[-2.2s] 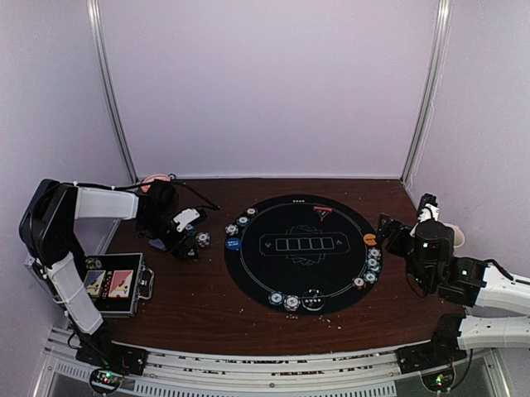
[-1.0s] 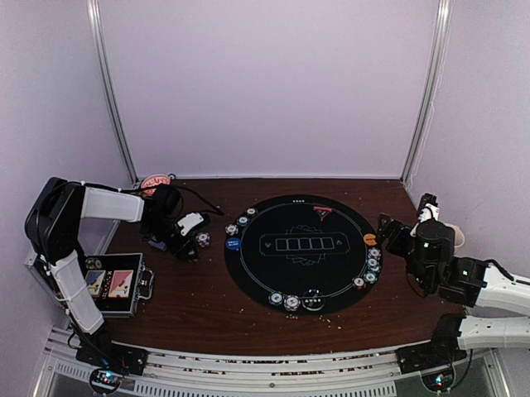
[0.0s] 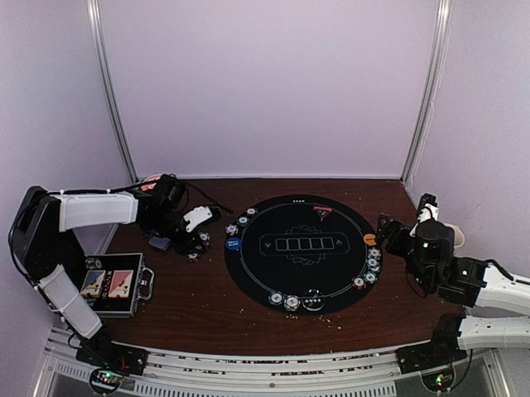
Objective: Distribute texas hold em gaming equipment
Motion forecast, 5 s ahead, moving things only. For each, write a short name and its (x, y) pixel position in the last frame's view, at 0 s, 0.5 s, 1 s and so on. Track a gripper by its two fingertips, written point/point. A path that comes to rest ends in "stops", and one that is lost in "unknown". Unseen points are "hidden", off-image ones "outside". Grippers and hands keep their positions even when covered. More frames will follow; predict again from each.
red and black poker chip stack: (198, 246) (220, 263) (238, 277) (257, 291) stops
robot's left gripper: (200, 241)/(205, 251) (244, 269)/(244, 280) (265, 283)/(263, 295) (264, 288)/(262, 300) (262, 277)/(258, 307) (191, 207)/(205, 232) (152, 223)/(172, 236) (150, 230)/(171, 241) (152, 233)/(172, 243) (156, 233)/(172, 241) (158, 233)/(171, 240)

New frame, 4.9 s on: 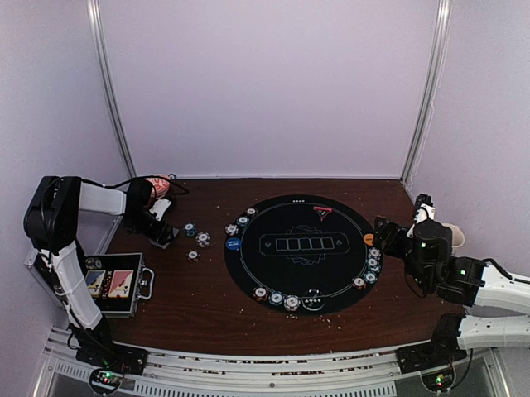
deck of blue-backed cards: (164, 237) (164, 237) (164, 240) (174, 227) (187, 244) (188, 250) (189, 259) (191, 268) (189, 262) (192, 261) (194, 261)
blue-backed playing card: (164, 236) (164, 236) (164, 238) (174, 225) (187, 243) (188, 248) (189, 257) (191, 266) (189, 261) (192, 260) (194, 260)
robot's left gripper: (158, 233)/(171, 240) (158, 232)/(171, 240) (159, 234)/(171, 242) (169, 221)/(178, 231) (182, 237)/(188, 249) (187, 244)/(191, 255) (188, 251)/(192, 264) (188, 251)/(194, 276) (188, 252)/(194, 277) (193, 257)/(198, 283) (195, 254)/(200, 280)
robot's right gripper: (377, 219)/(405, 229) (352, 218)/(381, 226) (292, 204)/(319, 213) (239, 217)/(260, 228) (202, 230)/(219, 243) (194, 238)/(209, 252) (188, 252)/(197, 260) (191, 264)/(192, 266) (190, 259)/(192, 261) stops

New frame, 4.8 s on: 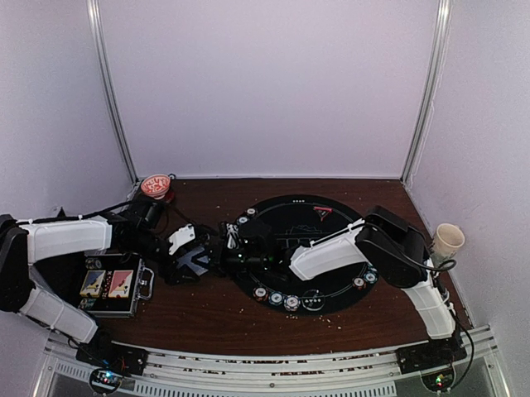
deck of blue-backed cards: (193, 261) (195, 260) (196, 260) (197, 261) (200, 261) (207, 259) (224, 250) (234, 244) stops
blue-backed playing card: (193, 261) (195, 259) (196, 259) (197, 260) (201, 259) (208, 257) (226, 249) (237, 243) stops
robot's left gripper: (194, 256)/(199, 280) (196, 256)/(201, 280) (198, 263)/(201, 276) (197, 257)/(202, 280) (199, 254)/(203, 277) (212, 252)/(214, 273) (232, 242)/(234, 268) (239, 233)/(241, 259) (241, 235)/(242, 260) (243, 237)/(244, 260) (243, 241)/(244, 260)
robot's right gripper: (193, 261)/(195, 262) (194, 259)/(195, 261) (195, 260)/(199, 263) (195, 258)/(197, 260) (195, 254)/(196, 255) (207, 258)/(208, 259) (227, 248)/(228, 249) (240, 240)/(241, 242) (240, 239)/(240, 241) (239, 243)/(240, 245) (239, 244)/(240, 246)

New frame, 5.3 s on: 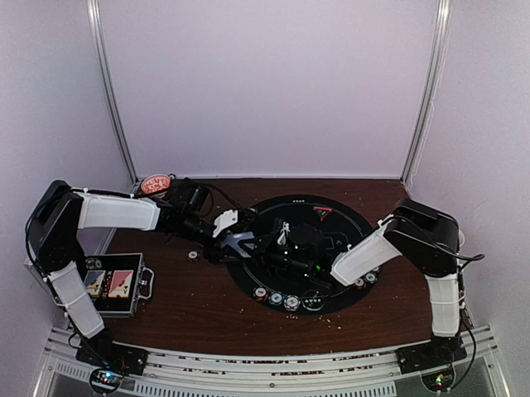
blue-backed playing card: (238, 244) (236, 247) (234, 249) (234, 249) (234, 249) (234, 249) (235, 250) (236, 250) (239, 250) (243, 250) (247, 250)
robot's right gripper: (239, 244)/(240, 246) (237, 244)/(242, 252) (237, 246)/(244, 255) (234, 243)/(241, 251) (240, 243)/(247, 250) (236, 243)/(243, 251) (233, 249)/(239, 254) (238, 249)/(243, 253) (244, 249)/(249, 253) (249, 249)/(252, 252) (253, 249)/(253, 249)

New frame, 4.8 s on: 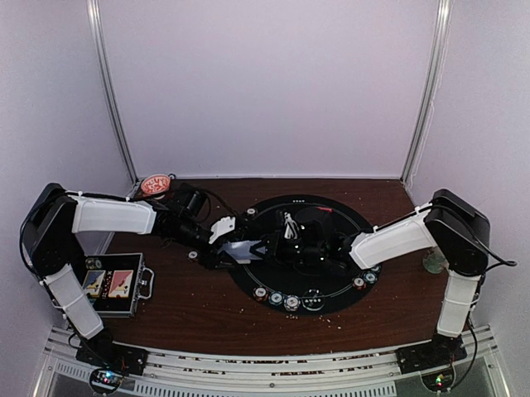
blue-backed playing card: (246, 250) (250, 250) (254, 251) (257, 253) (254, 255) (242, 260) (234, 261) stops
robot's right gripper: (252, 250)/(254, 251) (254, 248)/(254, 248) (286, 231)/(286, 231) (287, 245)/(287, 245) (251, 250)/(251, 250) (236, 256)/(236, 256) (235, 251)/(242, 256) (259, 236)/(271, 244) (252, 227)/(266, 235) (237, 244)/(251, 252) (229, 242)/(242, 250)

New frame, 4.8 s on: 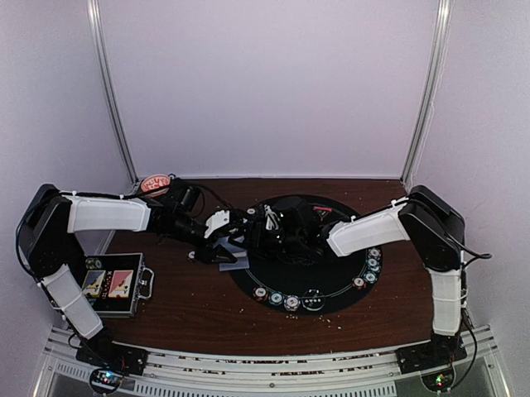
deck of blue-backed cards: (230, 245) (230, 245) (229, 247) (229, 247) (227, 241) (218, 227) (219, 226) stops
blue-backed playing card: (230, 243) (230, 244) (235, 245) (243, 244) (267, 236) (307, 224) (338, 222) (358, 220) (358, 217) (361, 219) (364, 223)
robot's left gripper: (235, 243)/(235, 260) (235, 243)/(235, 260) (233, 246)/(234, 262) (233, 246)/(233, 263) (231, 241)/(234, 258) (215, 226)/(223, 239) (214, 224)/(223, 237) (219, 226)/(226, 239) stops
robot's right gripper: (229, 241)/(243, 249) (230, 245)/(240, 251) (243, 243)/(250, 248) (246, 244)/(246, 244) (266, 234)/(266, 234) (309, 221)/(309, 221) (351, 208)/(351, 208) (362, 219)/(362, 219) (361, 215)/(361, 215) (363, 216)/(364, 216) (367, 214)/(376, 221)

